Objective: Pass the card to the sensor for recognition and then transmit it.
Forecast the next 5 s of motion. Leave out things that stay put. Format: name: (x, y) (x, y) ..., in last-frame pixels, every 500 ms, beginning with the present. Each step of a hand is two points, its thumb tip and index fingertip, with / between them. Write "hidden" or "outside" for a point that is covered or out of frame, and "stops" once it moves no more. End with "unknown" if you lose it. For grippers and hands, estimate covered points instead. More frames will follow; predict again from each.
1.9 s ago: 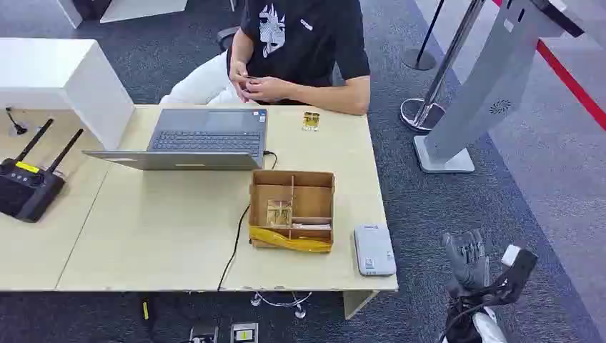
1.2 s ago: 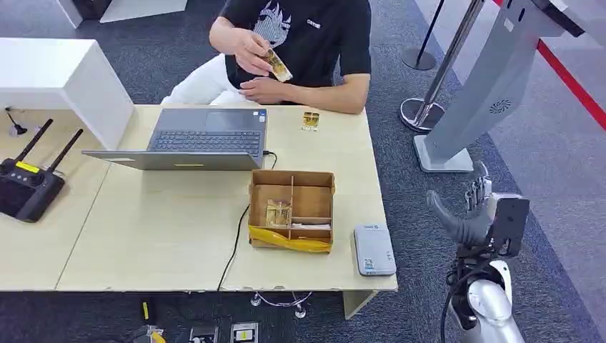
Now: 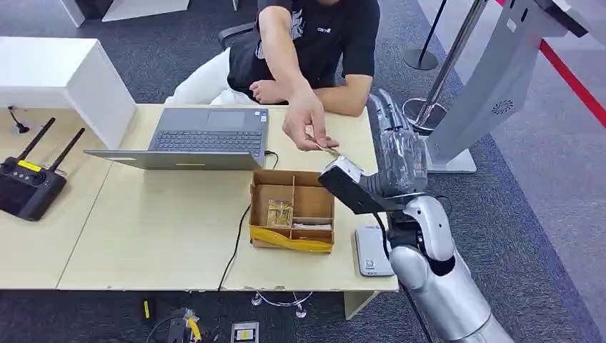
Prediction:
gold card: (332, 152) (332, 120) (357, 147) (377, 171) (381, 185) (386, 200) (387, 212) (384, 225) (379, 236) (368, 216) (357, 195)
five-fingered robot hand: (352, 171)/(372, 96) (341, 132)/(343, 107) (356, 152)/(355, 137) (369, 172)/(367, 164) (377, 187)/(376, 180) (386, 202)/(385, 196) (389, 215)/(389, 209) (386, 227)/(386, 222) (381, 240)/(383, 234) (371, 218)/(372, 212) (362, 197)/(361, 190)
human hand on the left: (324, 144)/(336, 145) (320, 122)/(330, 121) (286, 93)/(290, 99) (264, 82)/(263, 94) (292, 144)/(286, 155) (319, 205)/(308, 217) (329, 240)/(314, 250) (331, 246)/(319, 258) (285, 84)/(284, 96) (283, 77)/(283, 89) (281, 70)/(282, 83)

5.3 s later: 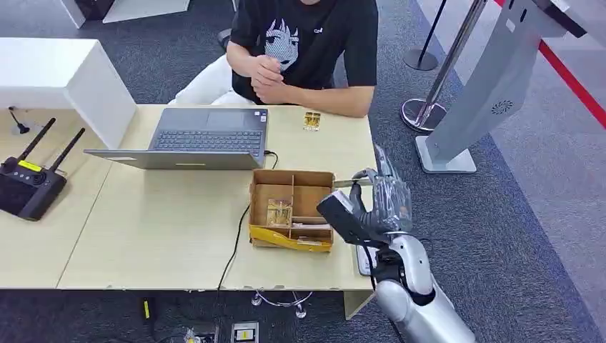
gold card: (350, 183) (334, 156) (317, 129) (304, 119) (293, 120) stops
five-fingered robot hand: (356, 184)/(355, 176) (345, 167)/(346, 153) (333, 151)/(338, 130) (333, 170)/(345, 130) (340, 212)/(364, 145) (334, 225)/(350, 158) (322, 231)/(332, 169) (312, 238)/(317, 179) (304, 247)/(308, 187) (289, 262)/(290, 199) (288, 264)/(288, 204)
human hand on the left: (279, 66)/(281, 79) (293, 87)/(297, 98) (306, 108)/(314, 117) (305, 113)/(309, 122) (294, 107)/(291, 119) (301, 80)/(296, 91) (299, 80)/(295, 93) stops
human hand on the right: (261, 78)/(253, 85) (263, 81)/(255, 88) (265, 85)/(258, 92) (265, 86)/(258, 91) (265, 84)/(258, 89) (268, 86)/(260, 96) (272, 87)/(265, 97) stops

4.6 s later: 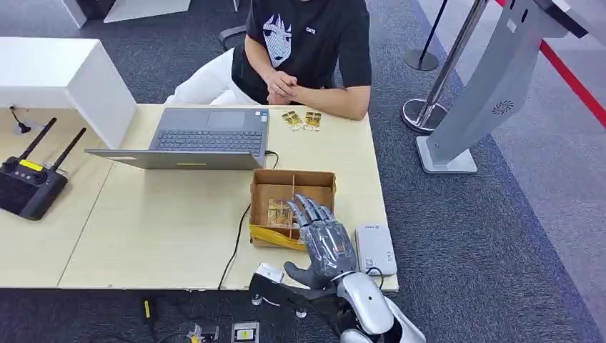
five-fingered robot hand: (286, 264)/(287, 202) (289, 264)/(289, 204) (293, 262)/(293, 204) (299, 256)/(300, 202) (305, 252)/(305, 199) (309, 246)/(308, 203) (311, 235)/(306, 219) (305, 232)/(303, 207) (300, 230)/(300, 194) (299, 234)/(307, 180) (306, 233)/(320, 170)
human hand on the left: (295, 81)/(293, 94) (295, 81)/(293, 94) (295, 81)/(293, 94) (295, 81)/(293, 94) (295, 81)/(293, 94) (295, 81)/(293, 94) (295, 80)/(293, 94) (295, 79)/(295, 93) (295, 77)/(297, 92) (302, 171)/(294, 180) (305, 232)/(292, 240)

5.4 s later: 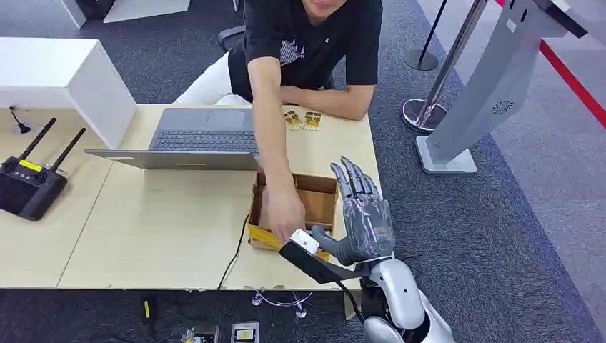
five-fingered robot hand: (313, 228)/(332, 165) (317, 229)/(337, 165) (317, 230)/(337, 168) (319, 230)/(338, 167) (323, 232)/(337, 171) (324, 236)/(325, 177) (318, 240)/(311, 185) (317, 242)/(310, 188) (316, 241)/(308, 189) (317, 240)/(311, 189) (320, 239)/(315, 190)
human hand on the left: (303, 230)/(291, 242) (301, 230)/(290, 244) (305, 229)/(296, 239) (308, 215)/(299, 226) (263, 137)/(256, 152) (205, 80)/(198, 87) (204, 81)/(199, 87) (215, 96)/(212, 103) (218, 99)/(217, 107) stops

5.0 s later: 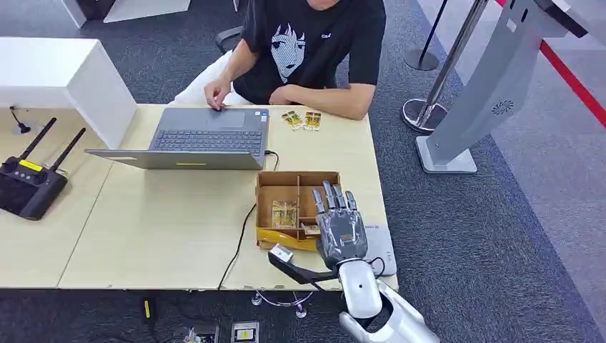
gold card: (317, 229) (316, 226) (315, 223) (316, 220) (317, 216) (319, 180) (298, 125) (287, 105) (289, 111) (292, 117) (295, 123)
five-fingered robot hand: (320, 239)/(315, 190) (320, 233)/(317, 200) (320, 227)/(318, 211) (321, 222)/(320, 209) (322, 217)/(322, 204) (326, 178)/(324, 165) (307, 121)/(304, 107) (294, 105)/(307, 78) (294, 118)/(334, 71) (384, 217)/(422, 185) (496, 337)/(524, 329)
human hand on the left: (219, 101)/(218, 110) (220, 100)/(219, 108) (222, 99)/(220, 106) (225, 94)/(222, 101) (229, 88)/(224, 95) (271, 95)/(271, 116) (289, 101)/(288, 129) (288, 103)/(286, 124) (292, 105)/(290, 116) (305, 109)/(295, 122) (320, 115)/(300, 131)

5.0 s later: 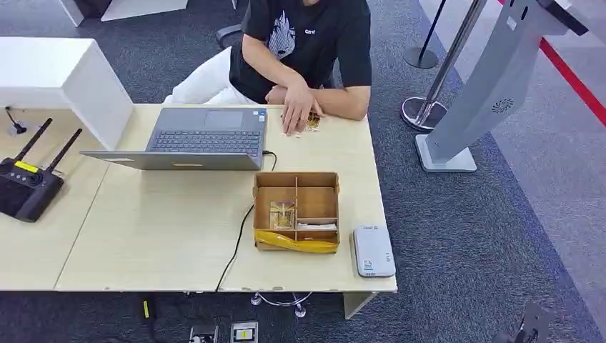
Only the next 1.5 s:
human hand on the left: (320, 115)/(300, 131) (303, 115)/(299, 125) stops

